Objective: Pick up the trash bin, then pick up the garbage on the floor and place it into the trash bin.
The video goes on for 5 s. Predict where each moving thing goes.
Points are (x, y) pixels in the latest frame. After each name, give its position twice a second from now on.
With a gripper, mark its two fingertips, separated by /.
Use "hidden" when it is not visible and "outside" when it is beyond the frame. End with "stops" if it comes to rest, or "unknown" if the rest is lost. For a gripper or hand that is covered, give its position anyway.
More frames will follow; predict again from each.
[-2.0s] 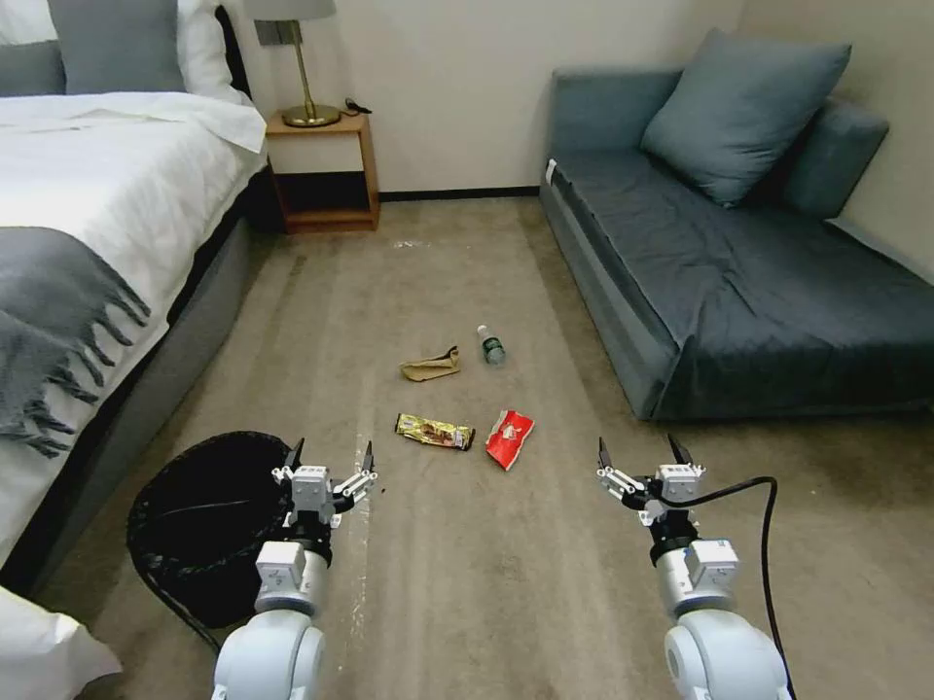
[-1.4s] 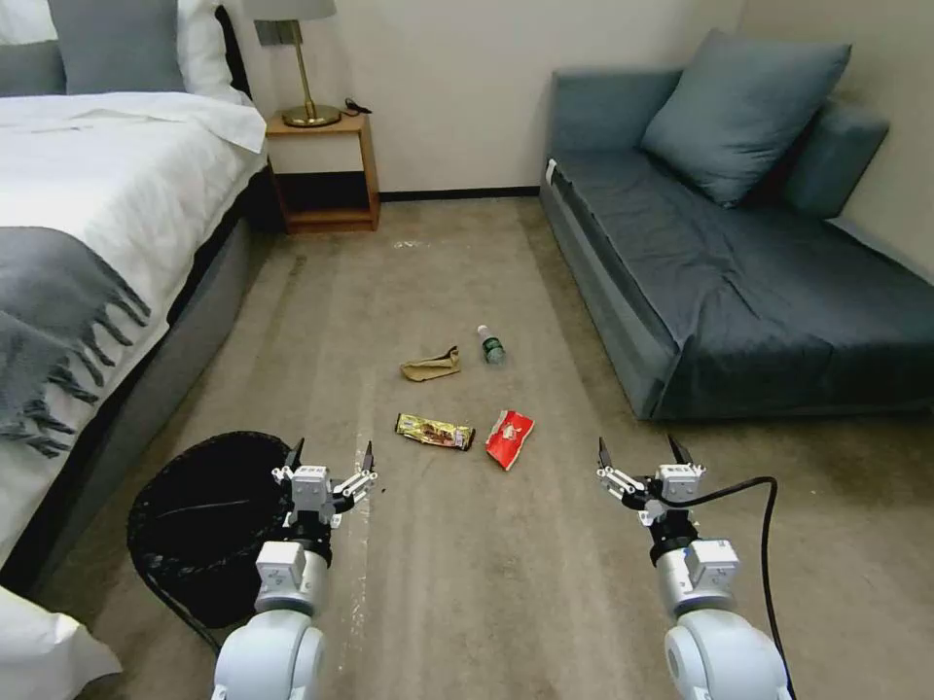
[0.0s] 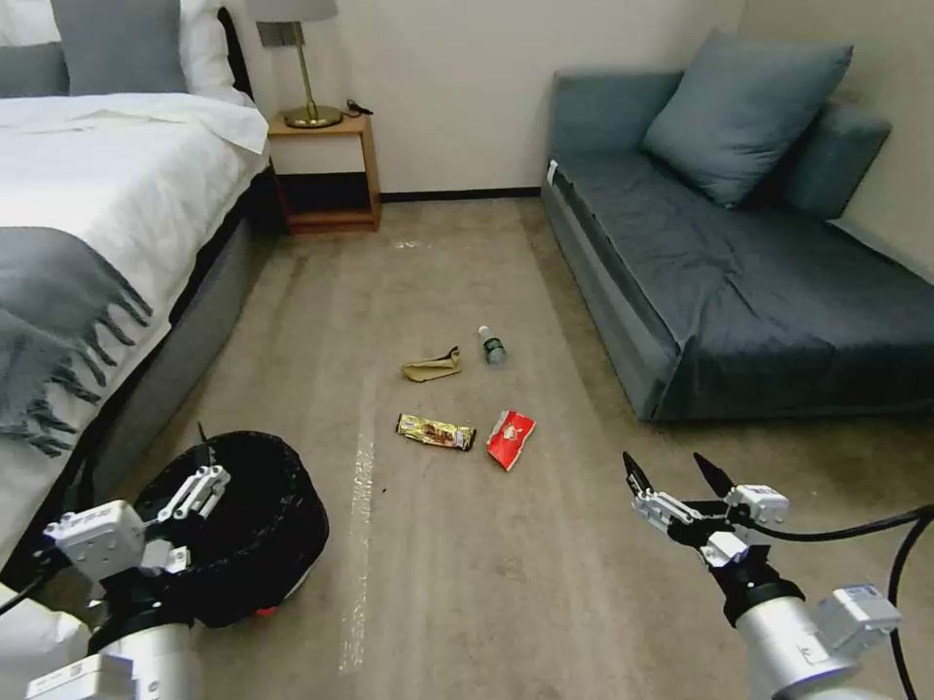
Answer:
black lined trash bin: (228, 528) (228, 528) (228, 528) (228, 528) (228, 528) (228, 528) (238, 523) (251, 517) (262, 510) (250, 497) (243, 498)
robot's left gripper: (93, 464)/(199, 428) (88, 470)/(186, 437) (91, 509)/(174, 474) (65, 539)/(145, 498) (78, 546)/(149, 501) (130, 572)/(194, 524) (167, 573)/(214, 531) (191, 553)/(205, 540) (202, 527)/(204, 525) (175, 512)/(177, 510) (166, 513)/(168, 512)
robot's right gripper: (698, 458)/(628, 457) (702, 464)/(633, 461) (701, 467)/(633, 464) (701, 471)/(633, 468) (701, 477)/(633, 473) (710, 479)/(642, 474) (710, 475)/(643, 470) (709, 477)/(642, 471) (714, 481)/(645, 474) (705, 472)/(640, 463) (681, 477)/(615, 473)

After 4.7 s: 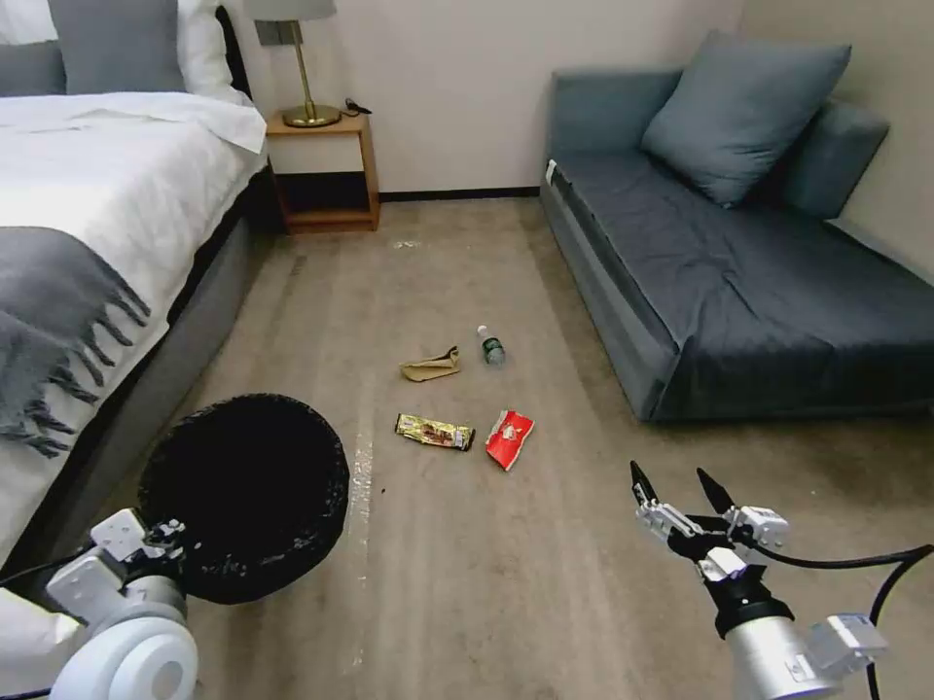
black lined trash bin: (244, 499) (242, 498) (240, 499) (236, 496) (232, 496) (232, 498) (232, 498) (232, 499) (214, 511) (208, 504) (202, 500)
yellow snack wrapper: (435, 432) (435, 433) (434, 449) (431, 484) (429, 520) (426, 554) (423, 584) stops
red and white wrapper: (509, 439) (509, 440) (511, 456) (513, 493) (516, 530) (518, 566) (521, 598) stops
brown paper bag: (430, 366) (430, 367) (430, 378) (428, 405) (425, 430) (422, 454) (419, 475) stops
robot's left gripper: (168, 517)/(170, 516) (165, 512)/(167, 510) (164, 515)/(166, 514) (160, 515)/(162, 513) (157, 513)/(160, 512) (157, 515)/(159, 513) (157, 517)/(159, 515) (154, 516)/(157, 514) (135, 529)/(137, 527) (127, 522)/(130, 520) (111, 523)/(114, 521)
robot's right gripper: (701, 474)/(635, 466) (667, 480)/(603, 479) (661, 482)/(598, 483) (658, 485)/(595, 488) (653, 488)/(592, 490) (654, 490)/(593, 493) (645, 485)/(586, 493) (597, 451)/(551, 472) (487, 449)/(451, 477) (420, 534)/(392, 578) (430, 555)/(404, 600)

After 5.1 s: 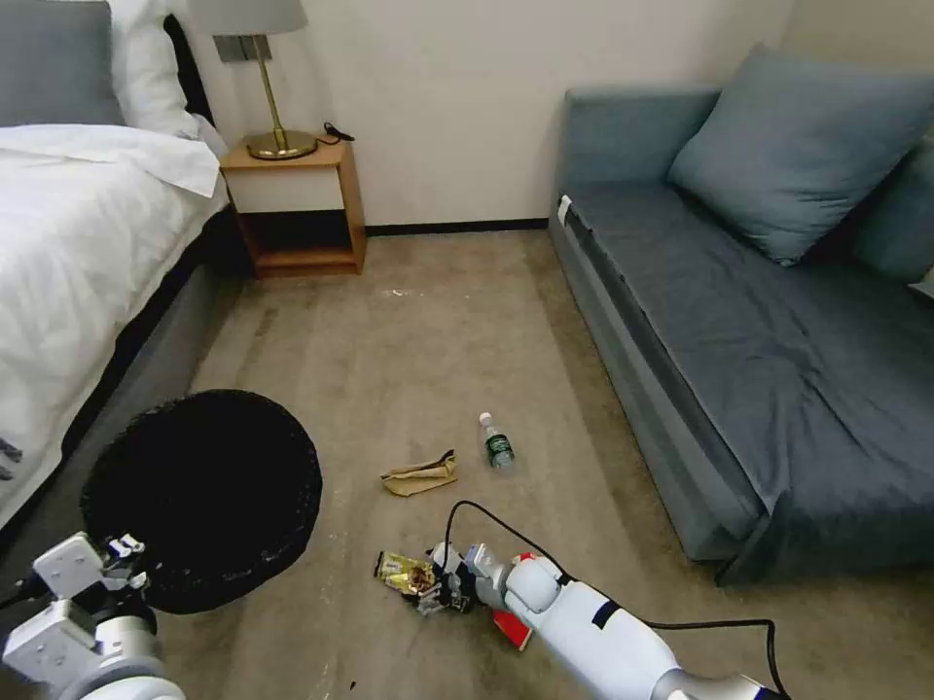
black lined trash bin: (201, 502) (200, 507) (197, 518) (210, 518) (223, 513) (227, 503) (224, 505) (220, 507) (216, 508) (212, 509) (207, 514)
yellow snack wrapper: (423, 583) (419, 577) (422, 564) (349, 487) (264, 429) (245, 458) (251, 466) (254, 479) (255, 495) (257, 510) (252, 514)
robot's left gripper: (110, 523)/(113, 521) (109, 530)/(112, 528) (106, 540)/(109, 538) (122, 544)/(125, 543) (141, 530)/(144, 528) (143, 524)/(146, 523) (141, 528)/(144, 526) (136, 533)/(138, 531) (128, 535)/(131, 533) (124, 530)/(127, 528) (117, 535)/(120, 534)
robot's right gripper: (431, 555)/(406, 599) (422, 571)/(412, 589) (422, 571)/(421, 571) (378, 445)/(378, 445) (252, 443)/(252, 443) (231, 480)/(231, 480) (266, 473)/(240, 488) (307, 459)/(253, 490) (365, 476)/(312, 507) (501, 500)/(451, 522) (530, 559)/(476, 577)

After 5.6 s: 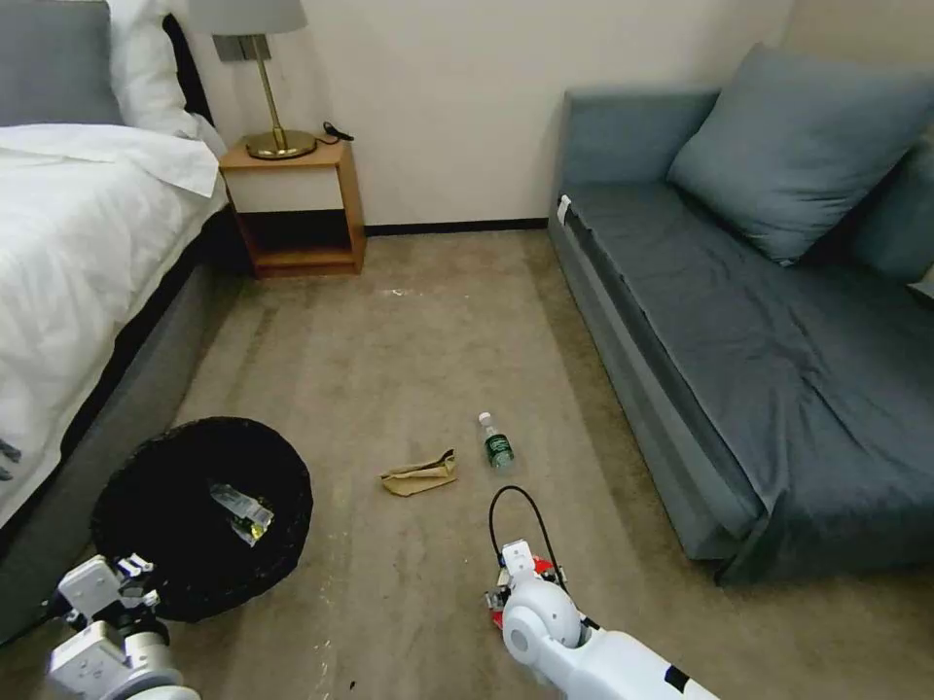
black lined trash bin: (201, 519) (201, 518) (203, 519) (203, 519) (202, 521) (203, 521) (209, 522) (216, 521) (223, 520) (231, 519) (222, 517)
yellow snack wrapper: (247, 519) (247, 518) (248, 519) (248, 519) (246, 523) (248, 522) (254, 525) (258, 521) (263, 516) stops
red and white wrapper: (521, 598) (523, 598) hidden (493, 528) (409, 465) (309, 452) (247, 484) (247, 502) (247, 520) (247, 538) (231, 535)
robot's left gripper: (113, 541)/(116, 540) (112, 541)/(115, 539) (115, 541)/(118, 540) (115, 541)/(118, 540) (114, 545)/(117, 543) (115, 545)/(118, 543) (121, 546)/(124, 544) (135, 535)/(138, 534) (143, 534)/(145, 533) (149, 539)/(152, 538) (152, 544)/(155, 542)
robot's right gripper: (548, 571)/(498, 588) (545, 578)/(510, 589) (532, 579)/(526, 581) (502, 531)/(502, 531) (412, 441)/(412, 441) (308, 442)/(307, 443) (245, 473)/(245, 473) (257, 487)/(253, 490) (267, 471)/(236, 502) (278, 459)/(228, 516) (289, 434)/(250, 495)

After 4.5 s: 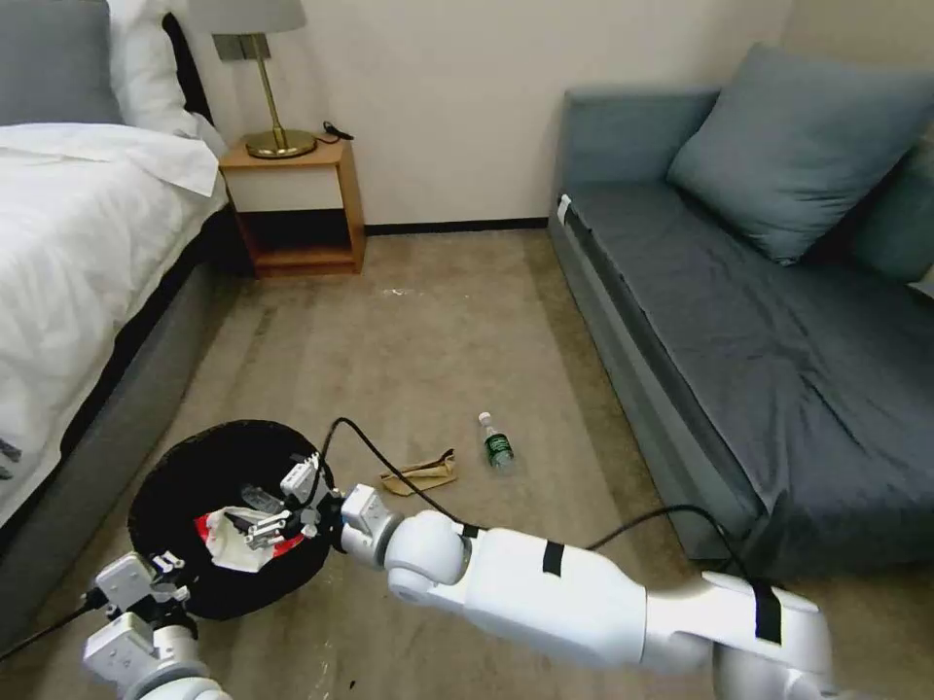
black lined trash bin: (231, 519) (222, 517) (214, 515) (206, 513) (201, 522) (194, 525) stops
yellow snack wrapper: (267, 512) (262, 512) (256, 512) (251, 512) (244, 519) (238, 522) stops
red and white wrapper: (247, 538) (231, 535) (216, 532) (200, 529) (191, 538) (185, 541) stops
brown paper bag: (419, 475) (419, 475) (419, 475) (419, 475) (419, 475) (419, 475) (419, 478) (419, 496) (418, 519) (416, 541) (413, 565)
robot's left gripper: (149, 539)/(152, 538) (152, 544)/(155, 542) (133, 537)/(135, 536) (115, 537)/(118, 535) (110, 545)/(113, 543) (102, 549)/(105, 548) (103, 549)/(106, 547) (101, 549)/(104, 547) (101, 551)/(104, 549) stops
robot's right gripper: (278, 459)/(228, 516) (289, 434)/(250, 495) (344, 411)/(293, 456) (481, 429)/(429, 446) (521, 450)/(470, 465) (516, 454)/(465, 468) (516, 456)/(466, 471) (509, 457)/(460, 473) (509, 460)/(460, 477) (507, 466)/(457, 484) (498, 467)/(448, 490)

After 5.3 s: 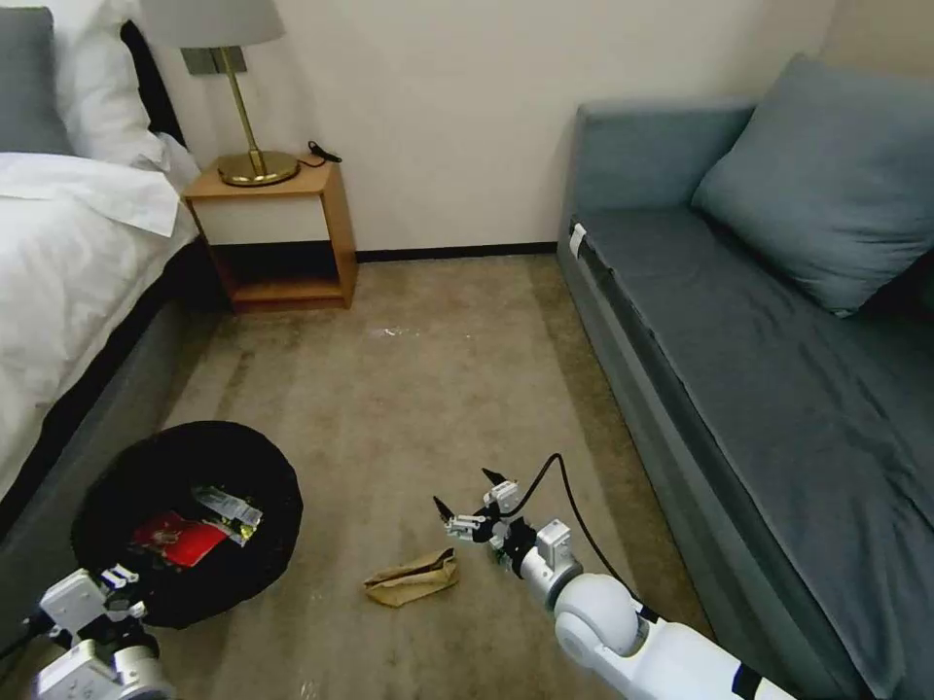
black lined trash bin: (187, 524) (187, 523) (188, 522) (193, 525) (196, 526) (199, 527) (207, 530) (214, 532) (217, 531) stops
yellow snack wrapper: (231, 521) (230, 519) (229, 518) (234, 521) (236, 522) (239, 523) (246, 526) (252, 528) (255, 528) (255, 529) hidden
red and white wrapper: (178, 538) (177, 537) (177, 537) (185, 541) (188, 542) (190, 543) (198, 546) (205, 549) (208, 549) (212, 551) (216, 551)
brown paper bag: (412, 580) (411, 592) (410, 604) (410, 608) (412, 605) (410, 595) (384, 547) (332, 471) (262, 472) (221, 512) (216, 510)
robot's left gripper: (93, 550)/(96, 548) (91, 550)/(94, 547) (95, 551)/(98, 549) (102, 555)/(105, 553) (109, 558)/(112, 556) (109, 559)/(111, 557) (120, 561)/(123, 559) (131, 564)/(133, 562) (133, 559)/(135, 557) stops
robot's right gripper: (479, 473)/(432, 502) (431, 506)/(402, 557) (410, 508)/(390, 560) (419, 562)/(405, 618) (425, 577)/(417, 614) (425, 595)/(424, 601) (394, 557)/(394, 558) (348, 461)/(347, 462) (251, 496)/(250, 497) (239, 511)/(238, 512) (247, 493)/(224, 522)

